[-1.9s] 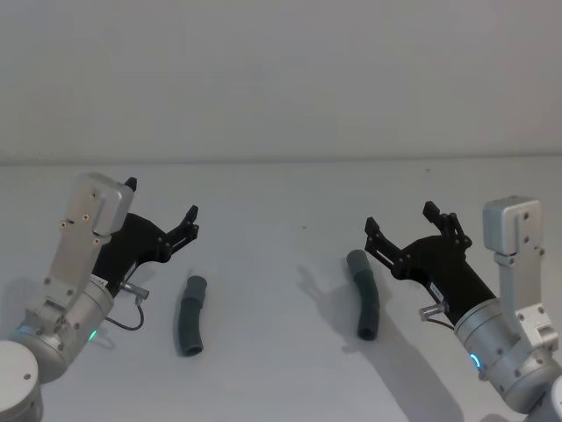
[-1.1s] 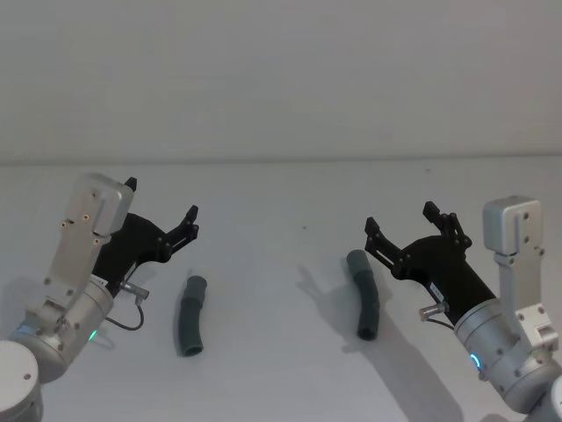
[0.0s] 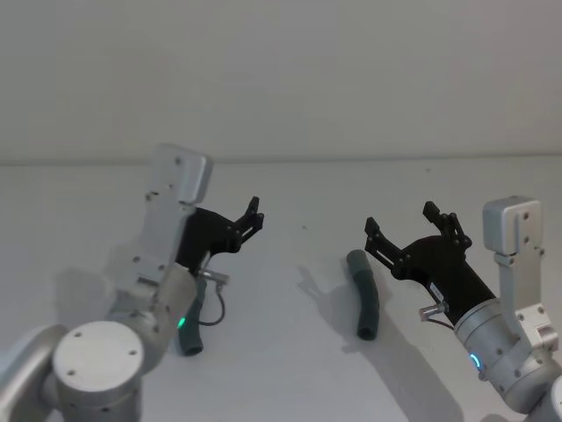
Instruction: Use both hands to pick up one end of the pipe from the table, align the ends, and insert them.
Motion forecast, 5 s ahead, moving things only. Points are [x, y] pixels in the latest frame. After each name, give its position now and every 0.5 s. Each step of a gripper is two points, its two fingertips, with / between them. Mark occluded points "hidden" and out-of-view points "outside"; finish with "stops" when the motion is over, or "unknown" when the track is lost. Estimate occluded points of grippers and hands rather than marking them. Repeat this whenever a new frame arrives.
robot's left gripper: [192, 180]/[253, 201] [194, 203]/[260, 217] [172, 226]/[239, 239] [156, 242]/[221, 257] [166, 268]/[227, 283] [173, 283]/[233, 297] [178, 281]/[237, 296] [179, 287]/[237, 300] [174, 292]/[231, 303] [186, 293]/[220, 299] [194, 291]/[213, 295]

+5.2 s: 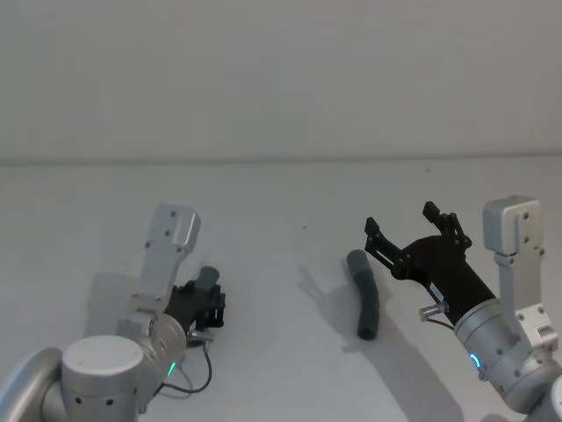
grey pipe with white connector: [199, 301] [206, 268] [214, 247] [219, 242] [214, 252] [198, 278] [178, 298] [172, 298] stops
robot's left gripper: [195, 285]/[213, 289] [204, 252]/[222, 259] [217, 230]/[233, 239] [225, 225]/[239, 237] [228, 237]/[237, 252] [216, 268]/[220, 286] [196, 288]/[196, 307] [189, 289]/[189, 307] stops
robot's right gripper: [369, 221]/[426, 204] [369, 221]/[426, 204] [369, 221]/[426, 204] [369, 221]/[426, 204] [369, 221]/[426, 204] [369, 221]/[426, 204] [369, 221]/[426, 204] [369, 221]/[426, 204] [367, 221]/[424, 203] [362, 230]/[419, 211] [360, 252]/[418, 238]

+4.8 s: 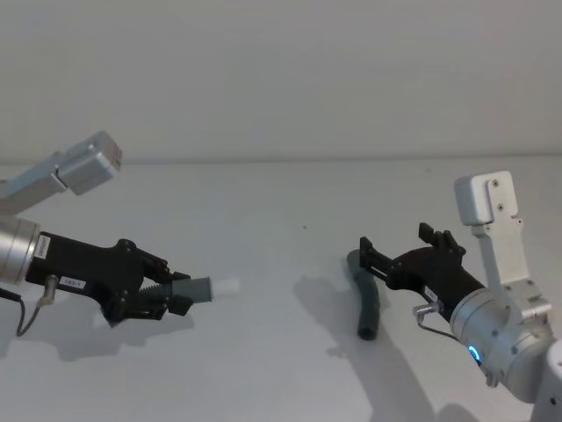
grey pipe with open socket: [368, 295] [368, 295] [368, 295] [368, 295] [368, 295] [368, 295] [368, 295] [369, 294] [371, 297] [369, 298] [362, 276]
robot's right gripper: [363, 241]/[420, 225] [353, 263]/[410, 249] [343, 272]/[398, 256] [341, 281]/[394, 264] [339, 284]/[390, 267] [336, 283]/[386, 267] [339, 284]/[388, 268] [351, 280]/[380, 270] [362, 283]/[373, 279] [361, 288]/[371, 283] [350, 264]/[360, 258]

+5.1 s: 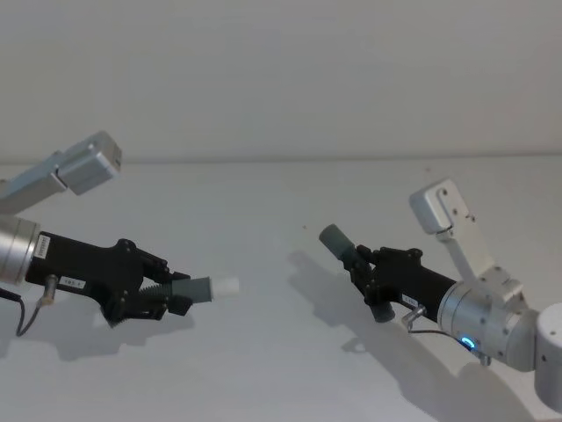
grey pipe with open socket: [361, 270] [348, 251] [342, 251] [338, 255] [343, 276] [351, 302] [341, 290] [338, 280] [329, 286] [316, 287] [310, 282]
robot's right gripper: [347, 258]/[357, 251] [334, 239]/[342, 230] [326, 235]/[331, 224] [327, 248]/[330, 234] [340, 276]/[339, 259] [354, 305]/[349, 287] [342, 294]/[338, 276] [335, 283]/[332, 266] [327, 290]/[324, 274] [311, 291]/[308, 275] [306, 285]/[303, 270]

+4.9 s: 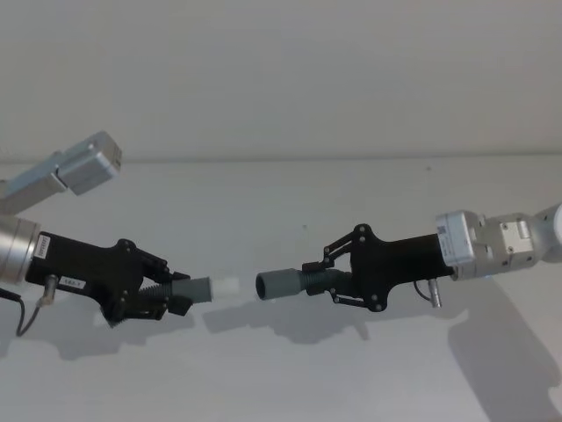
grey pipe with open socket: [311, 283] [309, 279] [306, 280] [302, 280] [297, 282] [292, 283] [289, 282] [283, 281] [280, 278] [277, 276] [271, 274]
robot's right gripper: [306, 286]/[303, 271] [304, 282]/[301, 267] [301, 284]/[299, 269] [297, 284]/[295, 269] [292, 285]/[289, 270] [286, 286]/[283, 271] [282, 285]/[280, 270] [277, 284]/[274, 269] [276, 281]/[273, 266] [272, 277]/[269, 261] [267, 276]/[264, 260]

